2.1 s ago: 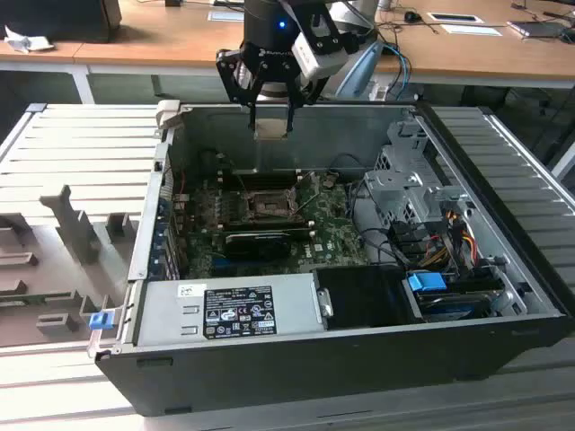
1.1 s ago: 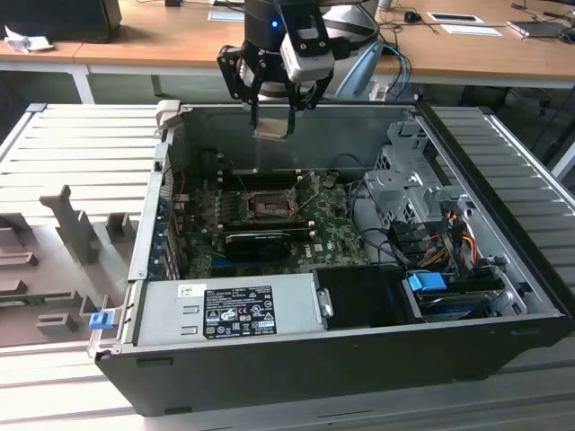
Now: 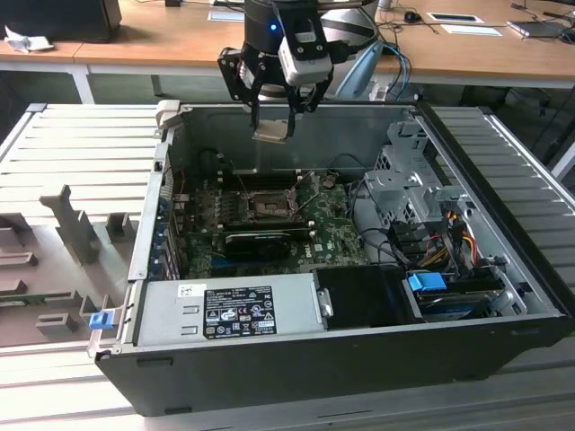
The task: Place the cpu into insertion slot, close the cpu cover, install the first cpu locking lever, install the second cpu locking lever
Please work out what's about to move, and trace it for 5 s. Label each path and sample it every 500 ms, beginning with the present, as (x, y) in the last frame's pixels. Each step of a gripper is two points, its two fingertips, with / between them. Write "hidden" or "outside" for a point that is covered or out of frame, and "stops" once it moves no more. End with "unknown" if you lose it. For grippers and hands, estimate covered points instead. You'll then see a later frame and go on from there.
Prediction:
gripper: (289, 138)/(258, 133) (290, 140)/(260, 134) (291, 141)/(261, 134) (291, 142)/(262, 134) (292, 144)/(264, 134) (292, 145)/(265, 134) (292, 146)/(266, 134) (292, 148)/(266, 136) stops

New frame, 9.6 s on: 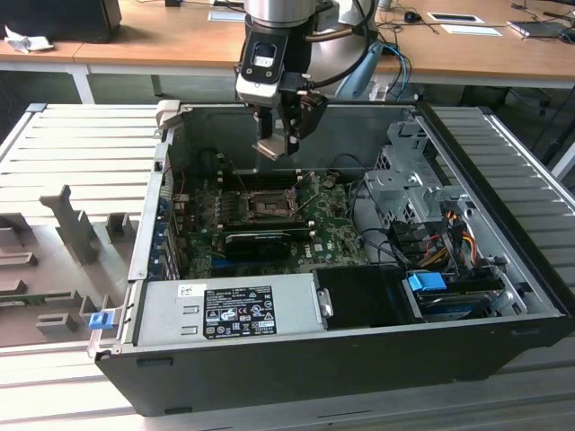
gripper: (291, 158)/(268, 145) (291, 159)/(269, 145) (291, 160)/(269, 146) (291, 162)/(269, 148) (290, 164)/(269, 150) (290, 166)/(269, 151) (290, 167)/(271, 151) (289, 168)/(272, 152) (289, 170)/(274, 152) stops

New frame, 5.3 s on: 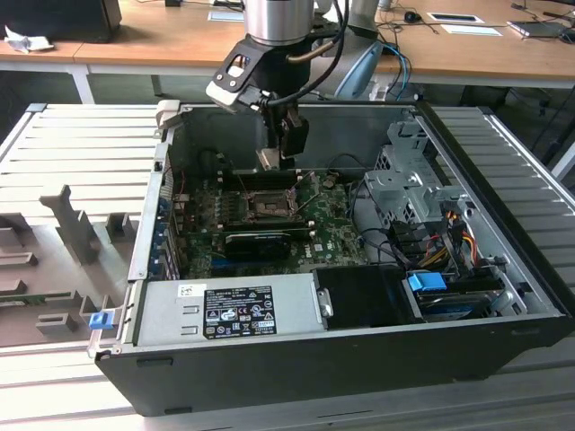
silver CPU chip: (274, 158) (274, 161) (274, 164) (275, 165) (276, 164) (275, 166) (273, 173) (272, 176) (272, 179) (272, 182) (271, 186)
gripper: (287, 175)/(277, 156) (286, 179)/(279, 160) (286, 181)/(280, 162) (286, 182)/(281, 163) (287, 182)/(282, 162) (285, 184)/(280, 165) (283, 190)/(279, 170) (283, 194)/(278, 175) (282, 196)/(278, 177) (282, 200)/(277, 180) (281, 206)/(277, 186)

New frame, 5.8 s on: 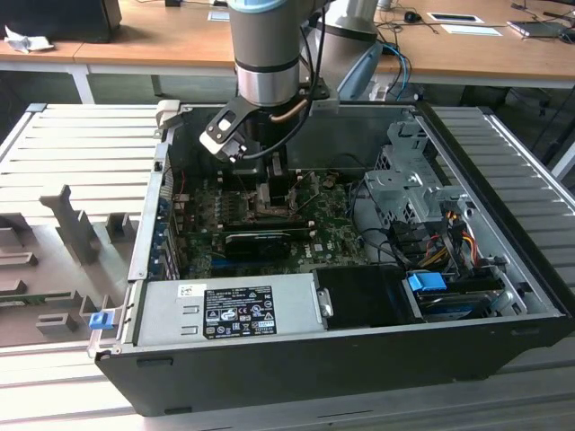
silver CPU chip: (270, 192) (270, 194) (270, 196) (270, 197) (270, 197) (270, 199) (269, 201) stops
gripper: (280, 211)/(277, 192) (280, 212)/(276, 193) (280, 214)/(276, 195) (280, 215)/(276, 196) (280, 216)/(276, 197) (280, 218)/(276, 199) (279, 217)/(275, 199) (278, 219)/(275, 200) stops

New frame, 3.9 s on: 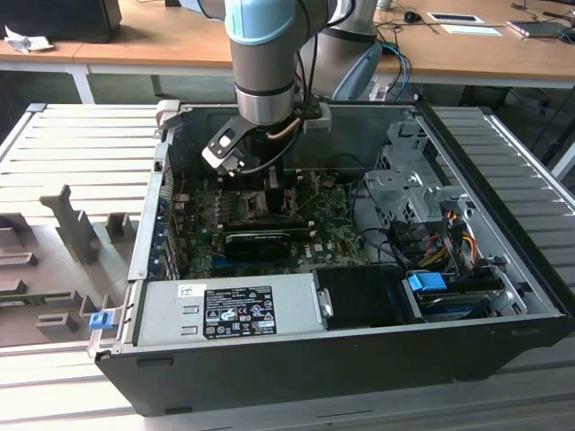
gripper: (277, 221)/(275, 202) (277, 222)/(275, 204) (277, 222)/(275, 204) (277, 223)/(274, 202) (277, 222)/(274, 201) (278, 219)/(275, 197) (277, 216)/(276, 205) (276, 210)/(276, 209) (276, 208)/(276, 208) (276, 207)/(276, 207) (282, 207)/(282, 206)

